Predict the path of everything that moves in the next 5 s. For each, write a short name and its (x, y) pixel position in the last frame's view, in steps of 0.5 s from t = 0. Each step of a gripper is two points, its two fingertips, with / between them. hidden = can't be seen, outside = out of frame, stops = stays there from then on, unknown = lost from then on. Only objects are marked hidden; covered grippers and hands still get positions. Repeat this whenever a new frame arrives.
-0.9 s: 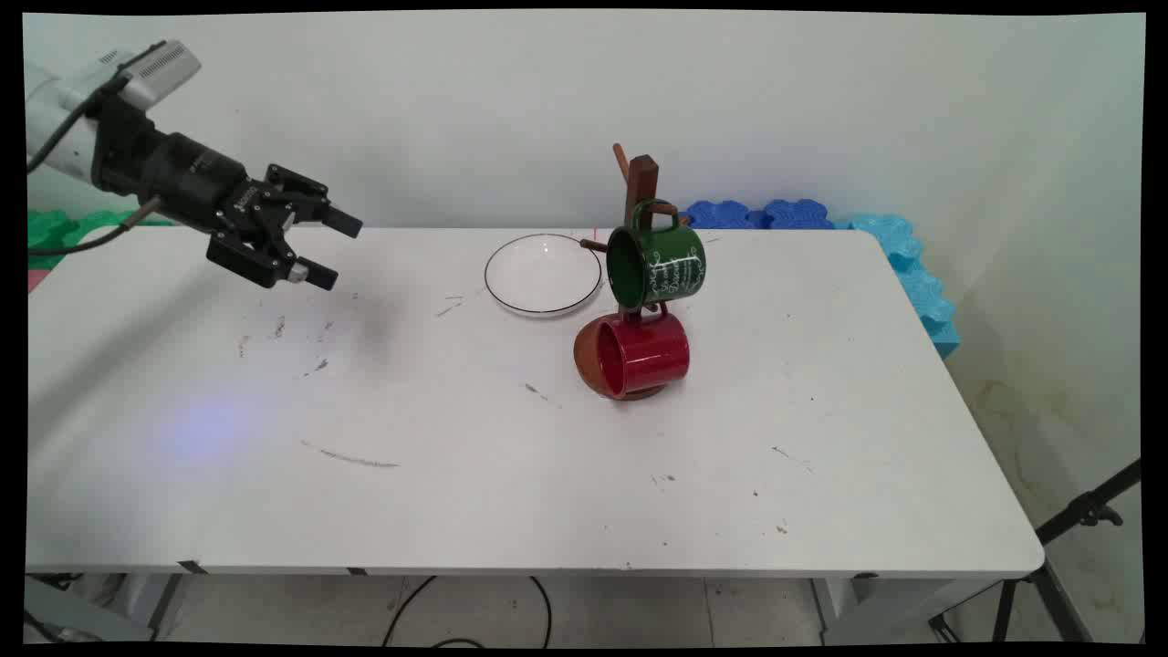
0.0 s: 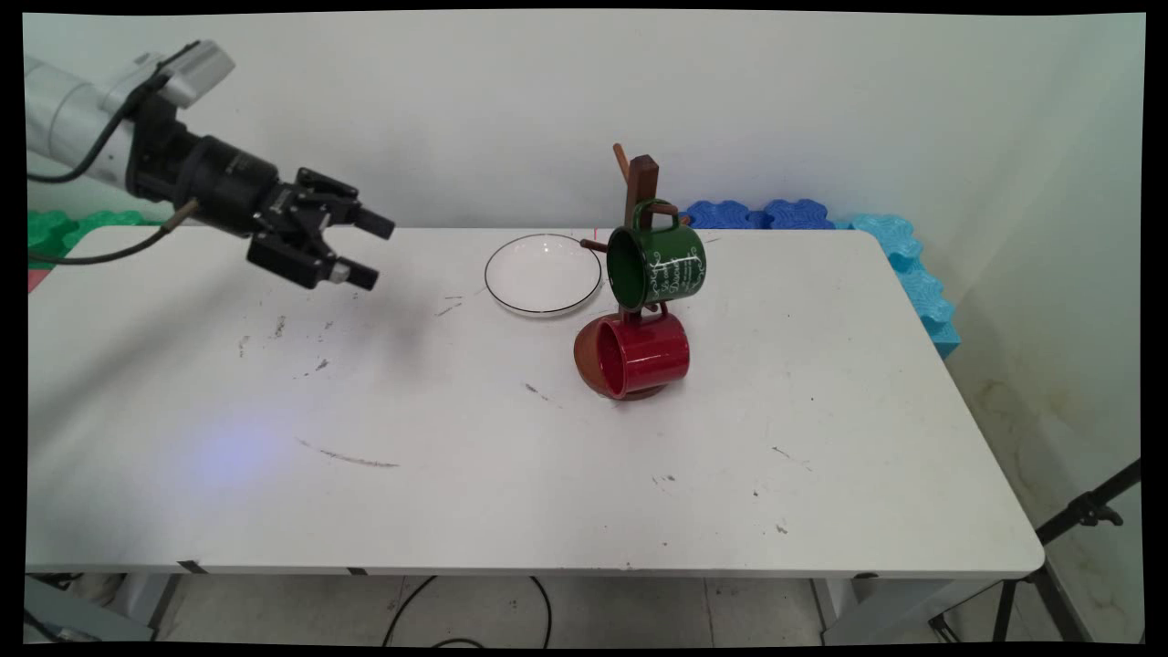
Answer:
green mug with white lettering: (657, 263) (657, 263) (657, 263) (657, 263) (657, 263) (657, 263) (662, 263) (672, 264) (677, 261) stops
black two-finger gripper: (374, 281)/(391, 230) (448, 252)/(455, 206) (539, 251)/(526, 210) (612, 283)/(583, 245) (668, 301)/(629, 266) (694, 310)/(649, 272) (705, 310)/(669, 281) (701, 301)/(687, 289) (705, 294)/(694, 284) (710, 287)/(702, 279) (712, 285)/(704, 277)

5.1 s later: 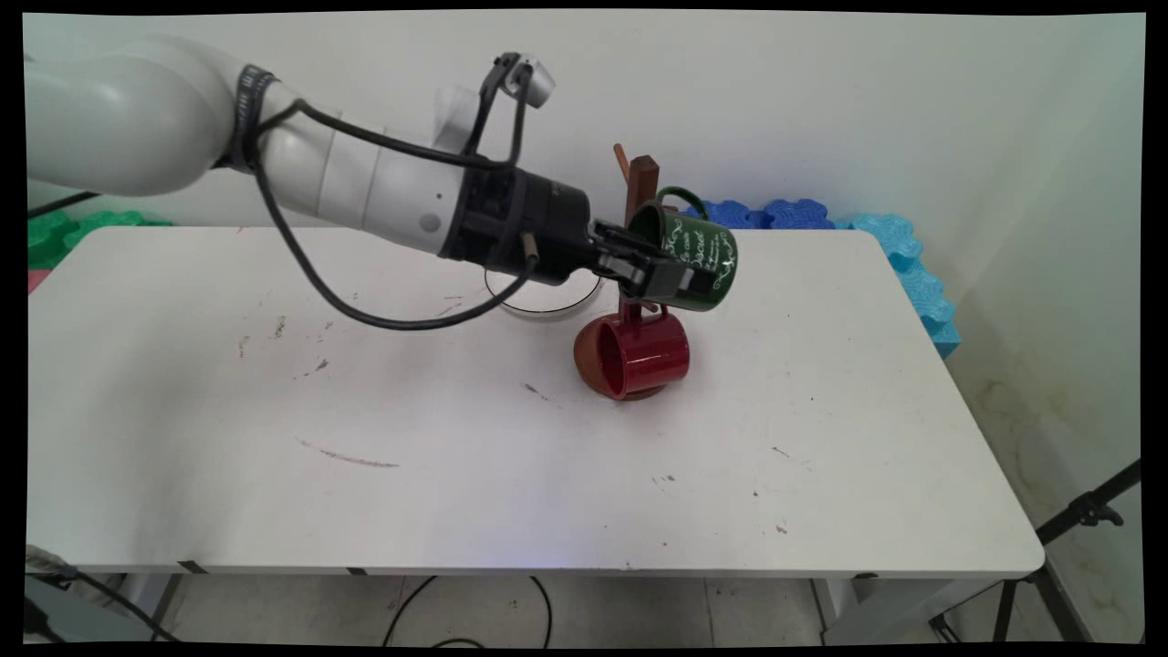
green mug with white lettering: (684, 256) (643, 259) (544, 250) (454, 253) (438, 273) (452, 299) (466, 322) (472, 334) (475, 340) stops
black two-finger gripper: (712, 285)/(704, 277) (662, 294)/(655, 284) (548, 292)/(546, 283) (452, 295)/(453, 286) (431, 312)/(434, 303) (445, 335)/(449, 326) (455, 357)/(459, 348) (461, 368)/(465, 359) (466, 375)/(470, 366) stops

